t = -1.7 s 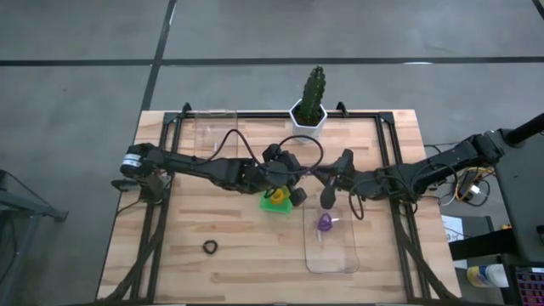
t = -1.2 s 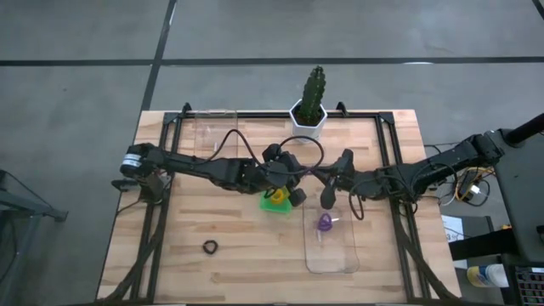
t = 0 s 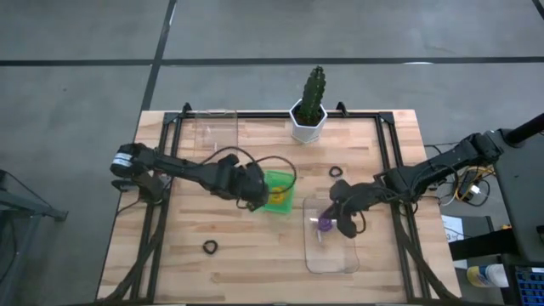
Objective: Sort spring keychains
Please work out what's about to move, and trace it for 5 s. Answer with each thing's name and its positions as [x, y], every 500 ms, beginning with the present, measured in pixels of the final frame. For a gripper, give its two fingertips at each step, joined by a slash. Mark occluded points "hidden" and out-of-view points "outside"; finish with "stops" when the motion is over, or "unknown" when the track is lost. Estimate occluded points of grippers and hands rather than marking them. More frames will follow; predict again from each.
robot's left gripper: [248, 175]/[253, 183] [242, 190]/[248, 197] [235, 203]/[238, 210] [231, 210]/[233, 217] [231, 206]/[233, 214] [228, 204]/[230, 212] [223, 202]/[224, 210] [221, 201]/[222, 209] [221, 202]/[222, 209] [216, 212]/[212, 220] [213, 213]/[210, 221]
robot's right gripper: [322, 217]/[322, 217] [330, 218]/[330, 217] [327, 221]/[327, 221] [324, 224]/[325, 221] [324, 225]/[325, 221] [328, 218]/[329, 215] [343, 187]/[344, 184] [343, 175]/[348, 168] [341, 171]/[347, 165] [339, 174]/[345, 168] [336, 176]/[341, 170]

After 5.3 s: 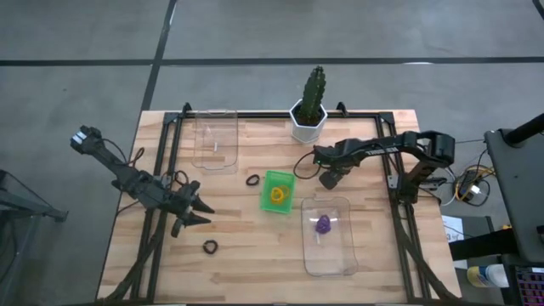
black spring keychain: hidden hidden hidden [312, 167] [290, 155] [257, 162] [236, 172] stops
robot's left gripper: [213, 213]/[210, 221] [213, 213]/[210, 221] [213, 213]/[210, 221] [216, 198]/[215, 206] [216, 186]/[216, 194] [219, 183]/[220, 191] [223, 175]/[225, 184] [228, 170]/[231, 179] [234, 167]/[238, 176] [238, 164]/[241, 170] [239, 166]/[239, 167]
robot's right gripper: [336, 175]/[341, 171] [339, 173]/[339, 173] [338, 171]/[338, 171] [317, 167]/[317, 167] [297, 151]/[297, 151] [264, 158]/[264, 158] [244, 167]/[244, 167] [241, 166]/[241, 166] [241, 167]/[241, 167] [242, 171]/[242, 171] [242, 171]/[242, 171]

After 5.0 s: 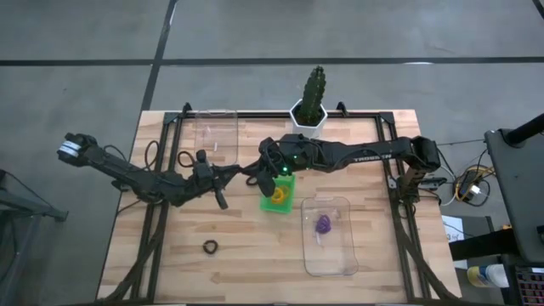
black spring keychain: [235, 169] [234, 166] [230, 159] [226, 153] [222, 146] hidden hidden hidden hidden hidden [224, 153]
robot's left gripper: [239, 166]/[239, 167] [235, 163]/[235, 163] [221, 146]/[222, 146] [218, 139]/[218, 139] [221, 146]/[222, 146] [224, 148]/[225, 148] [222, 147]/[223, 148] [222, 149]/[223, 150] [218, 143]/[221, 147] [216, 153]/[220, 157] [210, 210]/[213, 215]
robot's right gripper: [242, 171]/[242, 171] [243, 178]/[244, 174] [245, 180]/[246, 174] [253, 181]/[253, 176] [261, 175]/[261, 171] [264, 182]/[263, 177] [264, 183]/[264, 179] [264, 184]/[264, 179] [264, 184]/[264, 179] [267, 186]/[266, 182] [269, 188]/[268, 184]

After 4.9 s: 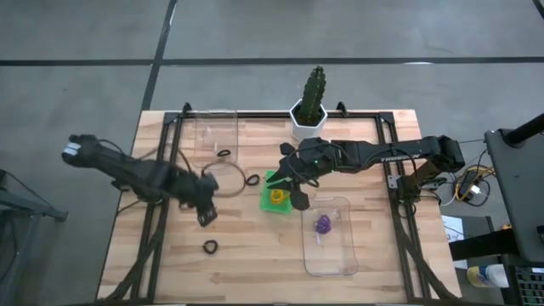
black spring keychain: [210, 247] [210, 247] hidden hidden hidden hidden hidden hidden [229, 235] [239, 234] [237, 241]
robot's left gripper: [212, 202]/[215, 207] [210, 227]/[214, 232] [207, 236]/[211, 241] [206, 240]/[210, 245] [205, 240]/[208, 245] [203, 239]/[207, 244] [204, 240]/[205, 241] [205, 237]/[205, 237] [220, 230]/[220, 230] [241, 225]/[241, 225] [240, 232]/[240, 232]
robot's right gripper: [268, 188]/[268, 183] [271, 189]/[270, 185] [271, 189]/[270, 185] [271, 189]/[271, 185] [272, 190]/[271, 186] [277, 192]/[276, 187] [300, 185]/[299, 181] [317, 186]/[316, 182] stops

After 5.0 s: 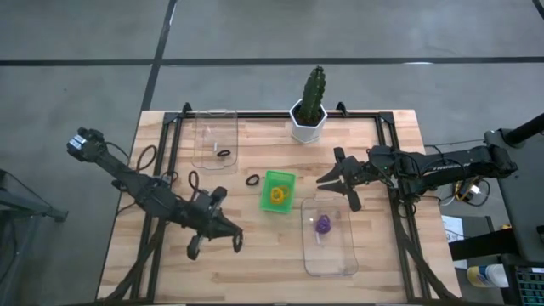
black spring keychain: [237, 241] [244, 192] hidden hidden hidden hidden hidden hidden hidden hidden [222, 141]
robot's left gripper: [240, 232]/[240, 232] [242, 185]/[242, 186] [226, 150]/[226, 150] [211, 136]/[211, 136] [212, 143]/[213, 144] [212, 145]/[213, 145] [212, 144]/[215, 145] [211, 140]/[216, 143] [233, 149]/[237, 152] [244, 178]/[246, 183] [248, 178]/[250, 184]

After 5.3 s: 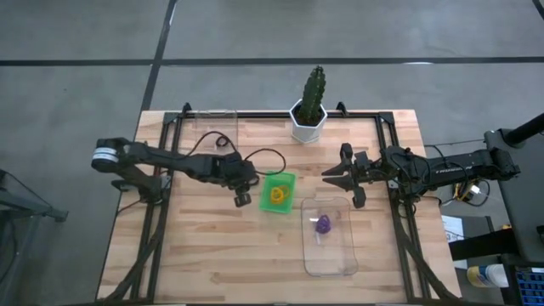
robot's left gripper: [250, 179]/[251, 185] [251, 182]/[252, 187] [252, 180]/[253, 186] [253, 182]/[255, 187] [252, 182]/[253, 188] [252, 185]/[253, 190] [247, 189]/[248, 194] [254, 186]/[256, 192] [246, 191]/[247, 196] [246, 192]/[248, 198] [244, 195]/[246, 200]

